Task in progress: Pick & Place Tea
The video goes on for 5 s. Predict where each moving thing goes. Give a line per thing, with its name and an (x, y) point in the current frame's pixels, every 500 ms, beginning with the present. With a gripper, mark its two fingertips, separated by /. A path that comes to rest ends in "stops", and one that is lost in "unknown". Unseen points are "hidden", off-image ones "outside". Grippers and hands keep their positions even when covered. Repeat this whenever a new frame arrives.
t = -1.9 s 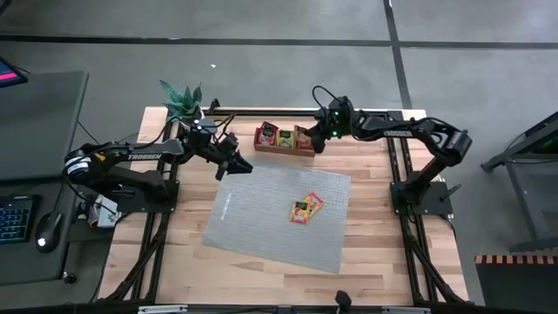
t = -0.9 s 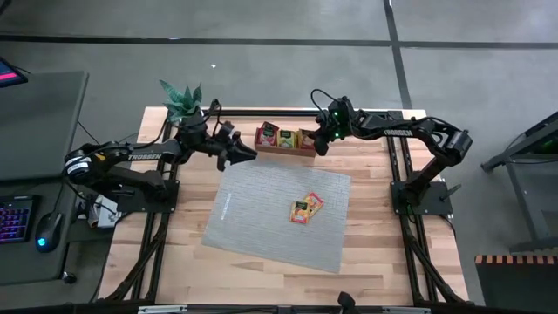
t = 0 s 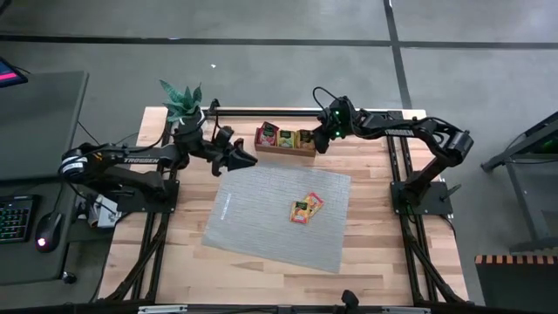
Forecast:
robot's left gripper: (257, 162)/(255, 164) (257, 197)/(256, 200) (260, 192)/(261, 196) (279, 211)/(280, 216) (300, 217)/(302, 222) (296, 215)/(298, 220) stops
robot's right gripper: (308, 136)/(311, 132) (314, 136)/(318, 132) (314, 166)/(317, 161) (320, 192)/(322, 185) (318, 204)/(319, 198) (315, 202)/(316, 196) (313, 201)/(315, 196) (304, 201)/(308, 197) (305, 205)/(309, 201) stops

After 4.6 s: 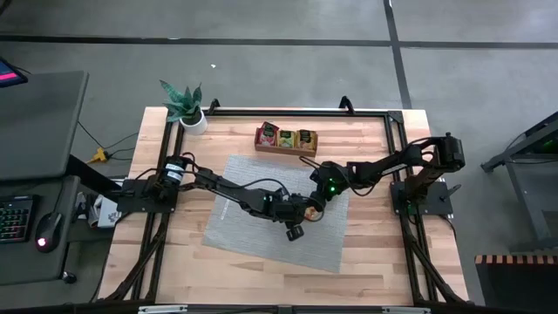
yellow and red tea packet: (312, 206) (313, 206) (313, 206) (310, 207) (306, 200) (311, 162) (316, 134) (307, 137) stops
grey woven placemat: (280, 213) (280, 213) (280, 213) (270, 211) stops
robot's left gripper: (298, 213)/(300, 218) (298, 213)/(300, 218) (298, 214)/(300, 218) (287, 214)/(289, 219) (284, 206)/(286, 211) (285, 193)/(287, 198) (285, 192)/(286, 197) (263, 191)/(263, 196) (252, 194)/(251, 197) stops
robot's right gripper: (304, 205)/(307, 202) (307, 206)/(308, 205) (308, 205)/(308, 205) (307, 203)/(307, 203) (309, 194)/(309, 194) (318, 159)/(318, 159) (326, 123)/(326, 123) (308, 133)/(308, 133) (307, 131)/(307, 131) (309, 135)/(309, 135) (308, 139)/(311, 135)

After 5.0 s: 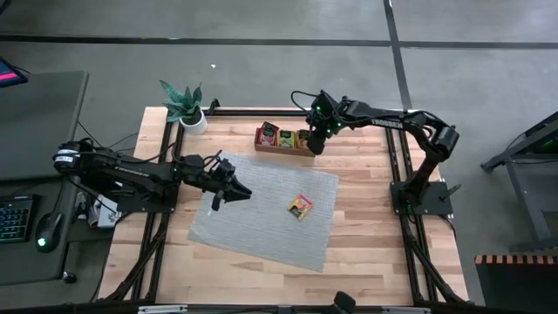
robot's left gripper: (252, 194)/(250, 198) (251, 192)/(251, 196) (267, 200)/(268, 204) (293, 208)/(294, 212) (296, 208)/(297, 213) (294, 206)/(296, 210) (282, 204)/(284, 208) (281, 206)/(283, 210) (281, 206)/(283, 210) (286, 206)/(289, 210) (284, 206)/(292, 212)
robot's right gripper: (308, 139)/(311, 135) (317, 130)/(321, 124) (317, 158)/(319, 151) (317, 189)/(319, 184) (317, 189)/(320, 184) (313, 200)/(315, 195) (309, 203)/(309, 203) (308, 205)/(308, 205) (307, 208)/(307, 208) stops

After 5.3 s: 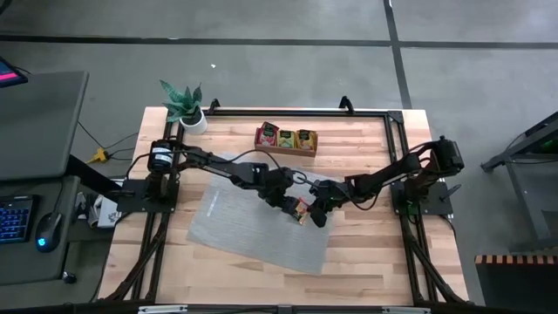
robot's left gripper: (286, 208)/(295, 213) (288, 210)/(297, 214) (288, 209)/(295, 212) (285, 212)/(292, 215) (284, 216)/(289, 218) (290, 216)/(290, 216) (288, 212)/(288, 212) (287, 209)/(287, 209) (286, 212)/(286, 212) (284, 216)/(284, 216) (284, 217)/(284, 217)

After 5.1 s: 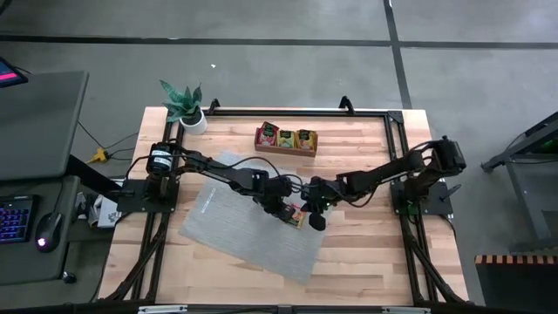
yellow and red tea packet: (296, 216) (296, 216) (296, 216) (296, 216) (296, 217) (296, 217) (296, 217) (297, 217) (297, 215) (297, 212) (293, 201)
robot's left gripper: (284, 217)/(284, 217) (282, 218)/(282, 218) (284, 219)/(284, 219) (278, 221)/(283, 225) (283, 216)/(291, 222) (285, 218)/(294, 222) (287, 220)/(291, 222) (289, 220)/(289, 220) (286, 220)/(286, 220) (287, 212)/(287, 212) (283, 202)/(283, 202)
robot's right gripper: (300, 210)/(300, 210) (302, 215)/(302, 215) (303, 214)/(303, 214) (303, 214)/(303, 214) (301, 213)/(301, 213) (300, 213)/(300, 213) (299, 212)/(299, 212) (299, 212)/(299, 212) (299, 210)/(299, 210) (307, 205)/(307, 205) (302, 198)/(301, 192)

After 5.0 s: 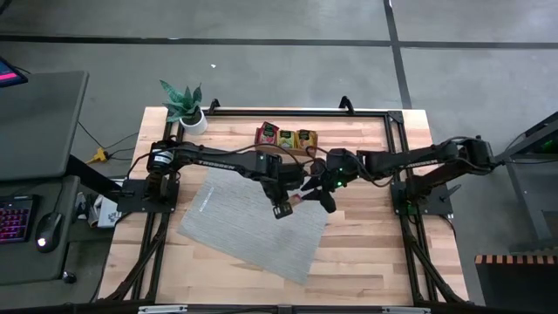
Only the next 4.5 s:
yellow and red tea packet: (293, 201) (295, 194) (299, 188) (304, 187) (312, 175) (321, 161) (331, 146) (364, 121) (368, 119) (359, 121)
robot's left gripper: (283, 202)/(283, 202) (288, 194)/(288, 194) (290, 189)/(290, 189) (296, 189)/(296, 189) (296, 189)/(296, 189) (290, 180)/(290, 180) (306, 159)/(309, 165) (333, 129)/(336, 136) (338, 117)/(339, 125) (338, 118)/(339, 127)
robot's right gripper: (302, 198)/(301, 191) (303, 194)/(303, 184) (307, 189)/(306, 179) (306, 189)/(306, 182) (306, 185)/(306, 185) (318, 178)/(318, 178) (336, 145)/(336, 145) (375, 120)/(375, 120) (388, 120)/(388, 120) (373, 120)/(373, 120)

